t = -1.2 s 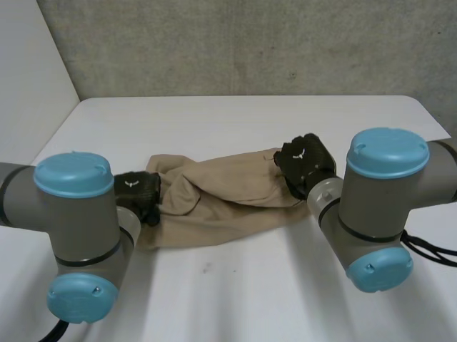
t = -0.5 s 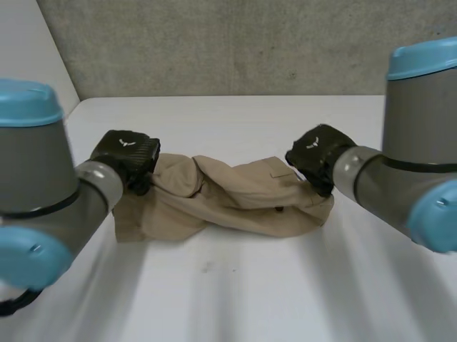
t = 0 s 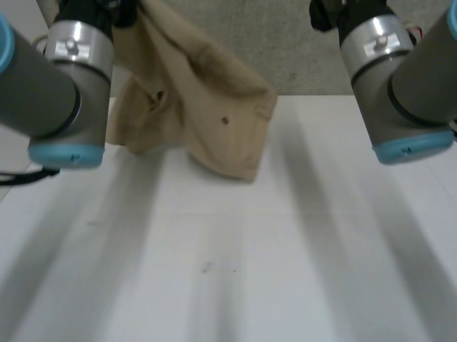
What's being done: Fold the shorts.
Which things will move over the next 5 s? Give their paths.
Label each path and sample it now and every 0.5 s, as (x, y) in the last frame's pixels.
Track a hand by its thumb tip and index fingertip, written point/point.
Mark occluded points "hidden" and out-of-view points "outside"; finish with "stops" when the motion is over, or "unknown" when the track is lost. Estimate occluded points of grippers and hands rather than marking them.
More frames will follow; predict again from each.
khaki shorts: (189, 93) (179, 160) (159, 170) (193, 154) (228, 135) (221, 134) (217, 146) (233, 166) (231, 169) (226, 164) (236, 180)
left robot hand: (131, 13)/(134, 2) (160, 170)/(163, 155) (152, 118)/(151, 100) (114, 112)/(114, 96) (121, 85)/(121, 71) (142, 98)/(143, 84) (141, 149)/(143, 135) (139, 181)/(141, 169) (139, 176)/(141, 164) (137, 168)/(139, 155) (134, 206)/(139, 194)
right robot hand: (319, 24)/(314, 10) (299, 199)/(281, 143) (221, 199)/(207, 142) (268, 119)/(260, 97) (295, 67)/(284, 46) (285, 109)/(273, 90) (293, 179)/(284, 154) (313, 223)/(306, 185) (305, 236)/(293, 199) (298, 218)/(288, 188) (322, 209)/(311, 192)

